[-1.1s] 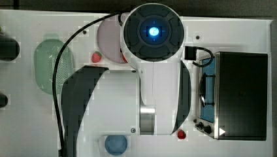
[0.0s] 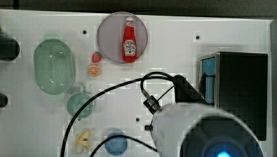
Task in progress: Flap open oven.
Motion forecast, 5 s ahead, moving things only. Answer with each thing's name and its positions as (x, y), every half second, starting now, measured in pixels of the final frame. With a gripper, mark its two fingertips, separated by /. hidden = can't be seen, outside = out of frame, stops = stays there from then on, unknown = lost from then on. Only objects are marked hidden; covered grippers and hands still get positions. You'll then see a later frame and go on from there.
blue oven door with black handle: (207, 89) (207, 89) (207, 89) (207, 89) (207, 89) (207, 89) (207, 89) (203, 89) (194, 89) (185, 88) (184, 88)
gripper: (166, 123)/(158, 113) (180, 117)/(172, 110) (210, 98)/(202, 95) (225, 91)/(217, 90) (215, 95)/(208, 94) (216, 93)/(209, 92) (213, 90)/(206, 91) (194, 87)/(188, 88) (172, 92)/(168, 92) (168, 90)/(165, 91) (167, 87)/(163, 88)

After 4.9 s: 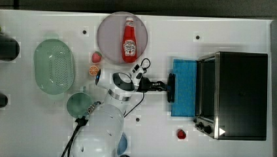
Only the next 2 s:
gripper: (168, 88)/(164, 89) (156, 79)/(151, 78) (149, 68)/(144, 64) (159, 69)/(154, 63) (152, 78)/(146, 71)

